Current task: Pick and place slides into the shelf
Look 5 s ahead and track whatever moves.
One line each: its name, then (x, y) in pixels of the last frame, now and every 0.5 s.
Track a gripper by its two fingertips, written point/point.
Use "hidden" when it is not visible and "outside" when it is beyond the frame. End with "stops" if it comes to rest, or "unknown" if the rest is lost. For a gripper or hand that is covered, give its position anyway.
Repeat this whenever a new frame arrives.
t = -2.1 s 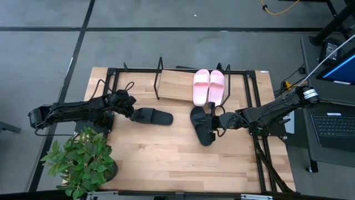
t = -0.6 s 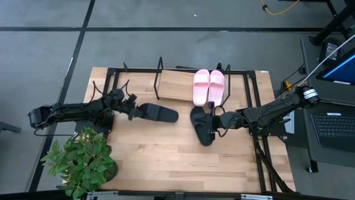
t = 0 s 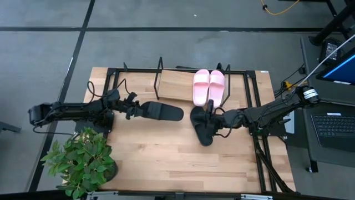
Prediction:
black slide sandal: (162, 111) (167, 107) (173, 109) (175, 109) (175, 109) (175, 108) (176, 107) (179, 102) (185, 92) (187, 77) (185, 77)
robot's left gripper: (150, 114)/(150, 114) (154, 110)/(154, 110) (161, 110)/(161, 110) (163, 110)/(163, 110) (163, 110)/(163, 110) (163, 111)/(163, 111) (163, 109)/(163, 110) (164, 104)/(164, 107) (164, 93)/(165, 98) (165, 97)/(165, 104) (165, 95)/(165, 101)
robot's right gripper: (191, 119)/(191, 117) (190, 116)/(191, 112) (180, 114)/(180, 111) (174, 114)/(172, 112) (172, 115)/(171, 113) (171, 112)/(170, 111) (171, 110)/(171, 110) (176, 102)/(176, 102) (182, 93)/(182, 93) (186, 74)/(186, 74) (181, 73)/(181, 73)

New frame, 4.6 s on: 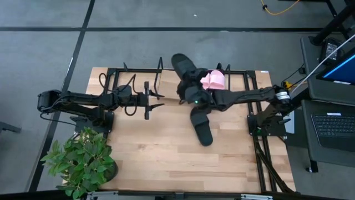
black slide sandal: (187, 74) (185, 78) (182, 81) (182, 83) (183, 85) stops
robot's right gripper: (186, 72)/(186, 72) (182, 73)/(182, 73) (180, 75)/(180, 75) (184, 75)/(184, 75) (184, 79)/(184, 79) (182, 80)/(183, 80) (184, 80)/(184, 80) (185, 81)/(185, 81) (186, 80)/(186, 80) stops

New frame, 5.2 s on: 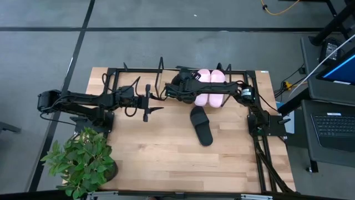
robot's right gripper: (186, 81)/(187, 80) (186, 81)/(187, 80) (187, 81)/(188, 80) (187, 83)/(188, 81) (184, 85)/(188, 81) (184, 86)/(187, 82) (181, 82)/(185, 77) (184, 88)/(187, 84) (184, 86)/(186, 82) stops

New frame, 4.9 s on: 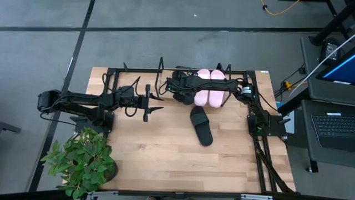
robot's left gripper: (165, 101)/(164, 107) (165, 101)/(164, 107) (165, 101)/(164, 107) (165, 101)/(164, 107) (165, 101)/(164, 107) (165, 101)/(164, 107) (165, 101)/(164, 107) (163, 104)/(162, 110) (161, 109)/(160, 115) (161, 113)/(159, 119) (161, 115)/(159, 121)

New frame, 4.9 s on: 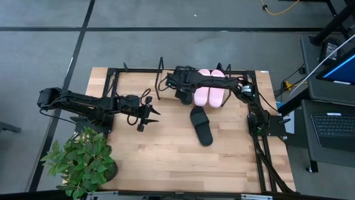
robot's right gripper: (182, 85)/(186, 76) (184, 82)/(187, 74) (185, 80)/(186, 77) (185, 79)/(185, 79) (186, 82)/(186, 82) (188, 82)/(188, 81) (190, 82)/(190, 82) (191, 83)/(191, 82) (191, 85)/(191, 82) (190, 86)/(192, 81) (190, 88)/(192, 81)

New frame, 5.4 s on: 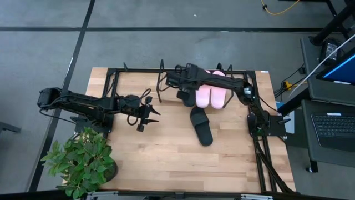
robot's right gripper: (185, 84)/(187, 78) (189, 90)/(192, 83) (184, 92)/(186, 85) (179, 115)/(182, 108) (185, 120)/(190, 114) (197, 124)/(199, 117) (200, 124)/(202, 117) (200, 125)/(202, 118) (202, 127)/(203, 120) (202, 124)/(203, 117) (203, 124)/(203, 119)

